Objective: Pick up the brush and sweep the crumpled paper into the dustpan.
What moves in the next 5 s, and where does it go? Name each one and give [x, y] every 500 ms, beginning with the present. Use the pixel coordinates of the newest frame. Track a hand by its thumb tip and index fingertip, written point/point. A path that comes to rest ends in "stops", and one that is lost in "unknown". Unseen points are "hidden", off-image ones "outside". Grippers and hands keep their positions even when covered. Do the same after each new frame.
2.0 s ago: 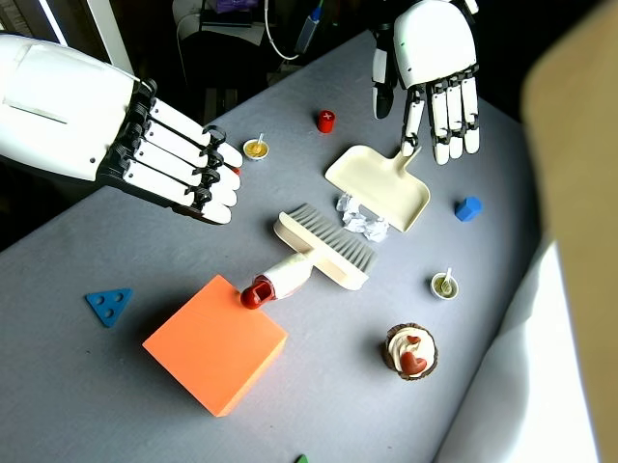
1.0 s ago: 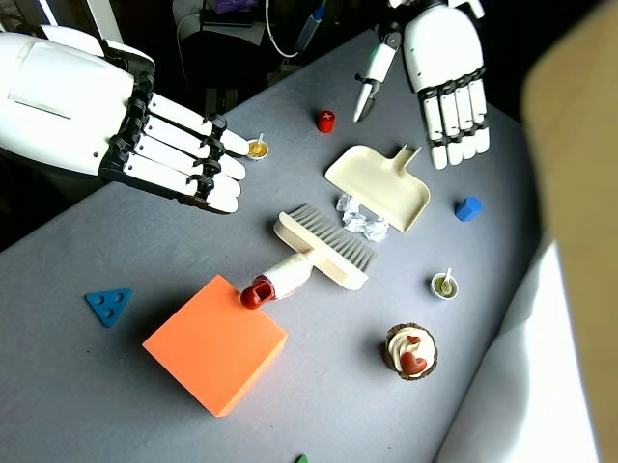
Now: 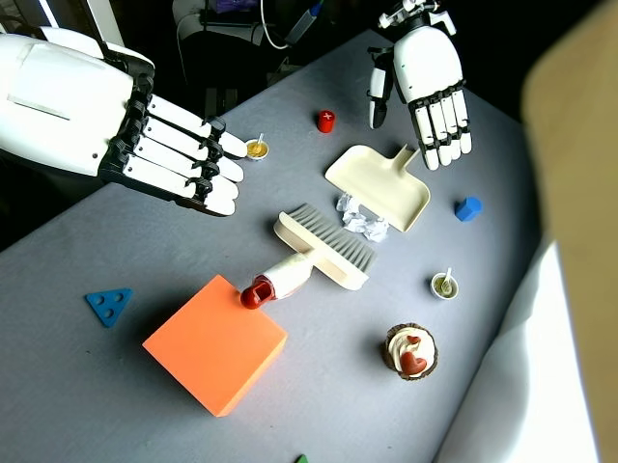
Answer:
cream dustpan: [380, 186] [380, 186] [380, 186] [380, 186] [380, 186] [380, 186] [380, 186] [366, 173] [365, 171] [373, 177] [382, 184]
left robot hand: [153, 71]/[246, 150] [154, 73]/[245, 151] [154, 74]/[245, 152] [155, 75]/[245, 152] [156, 76]/[245, 152] [156, 76]/[245, 152] [156, 76]/[244, 153] [156, 76]/[245, 151] [159, 105]/[245, 152] [195, 134]/[284, 161] [240, 164]/[332, 172]
right robot hand: [374, 128]/[433, 170] [375, 131]/[433, 168] [374, 141]/[423, 176] [377, 145]/[423, 179] [377, 147]/[420, 179] [377, 149]/[417, 179] [383, 150]/[415, 177] [388, 147]/[411, 168] [390, 147]/[413, 169] [397, 153]/[421, 175] [405, 160]/[430, 181]

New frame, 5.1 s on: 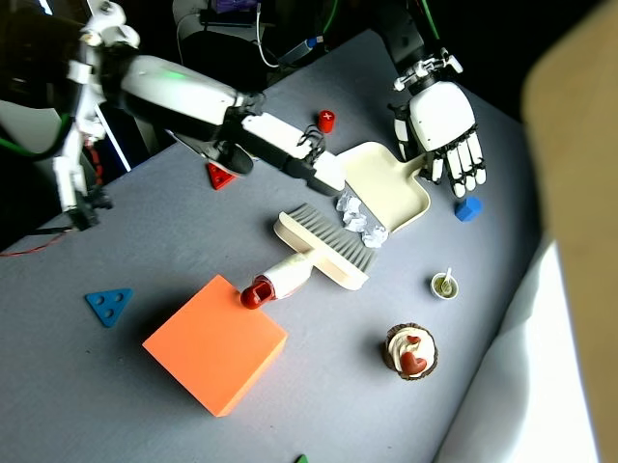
hand brush with red-tipped handle: [313, 254] [313, 254] [313, 254] [313, 254] [313, 254] [315, 254] [319, 258] [317, 262] [313, 260] [313, 240] [303, 215]
cream dustpan: [384, 185] [387, 192] [390, 199] [394, 204] [394, 207] stops
orange box: [215, 345] [215, 345] [215, 345] [215, 345] [215, 345] [217, 346] [218, 351] [217, 361] [215, 369] stops
left robot hand: [249, 170]/[342, 174] [248, 220]/[352, 219] [246, 270]/[363, 264] [258, 279]/[365, 281] [267, 276]/[376, 291] [272, 273]/[376, 284] [274, 282]/[342, 296] [271, 298]/[320, 308] [274, 306]/[318, 302] [299, 292]/[324, 275] [283, 271]/[312, 254]
right robot hand: [407, 161]/[432, 182] [410, 167]/[436, 189] [414, 173]/[441, 195] [420, 176]/[448, 199] [420, 179]/[449, 203] [423, 179]/[452, 203] stops

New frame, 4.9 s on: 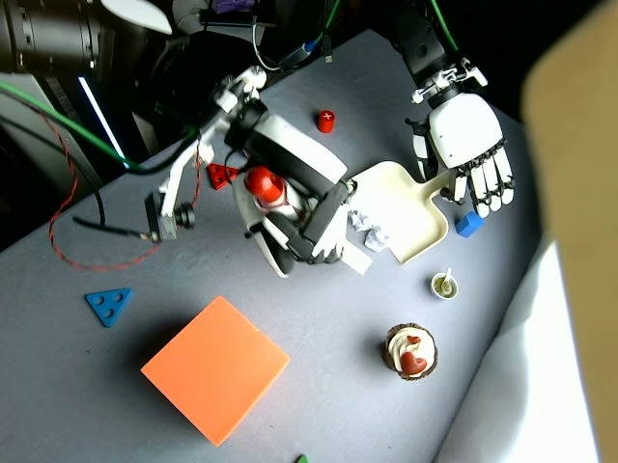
hand brush with red-tipped handle: [304, 219] [299, 201] [344, 176] [338, 197] [339, 207] [342, 211] [347, 214] [364, 211] [380, 209] [387, 210] [391, 211]
left robot hand: [285, 276]/[315, 258] [273, 252]/[302, 238] [326, 231]/[351, 214] [316, 245]/[342, 231] [315, 253]/[341, 241] [317, 255]/[343, 245] [323, 255]/[348, 247] [342, 253]/[367, 245] [361, 251]/[387, 242] [362, 253]/[389, 244] [359, 256]/[387, 248]

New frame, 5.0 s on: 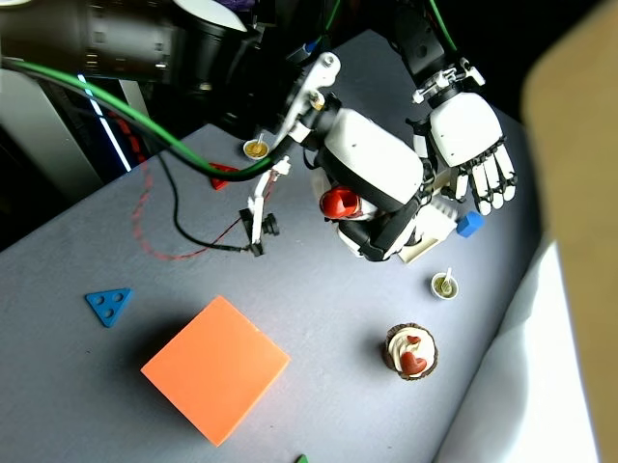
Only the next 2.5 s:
hand brush with red-tipped handle: [391, 211] [345, 204] [316, 220] [290, 241] [284, 258] [286, 250]
left robot hand: [359, 256]/[387, 248] [309, 257]/[342, 250] [275, 277]/[312, 269] [244, 301]/[286, 293] [240, 315]/[283, 306] [248, 289]/[302, 292]
right robot hand: [428, 179]/[458, 202] [425, 179]/[455, 202] [422, 182]/[455, 205] [420, 186]/[455, 209] stops

